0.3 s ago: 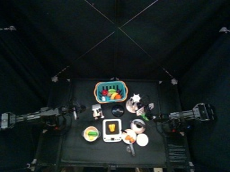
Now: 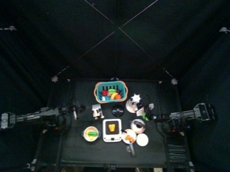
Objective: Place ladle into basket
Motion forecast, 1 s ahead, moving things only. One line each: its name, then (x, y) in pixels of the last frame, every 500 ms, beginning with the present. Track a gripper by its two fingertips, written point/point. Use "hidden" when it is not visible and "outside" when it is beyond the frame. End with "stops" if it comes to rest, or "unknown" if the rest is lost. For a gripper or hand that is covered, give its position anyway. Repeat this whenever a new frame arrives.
right gripper: (135, 112)/(134, 104) (136, 114)/(134, 106) (130, 117)/(129, 110)

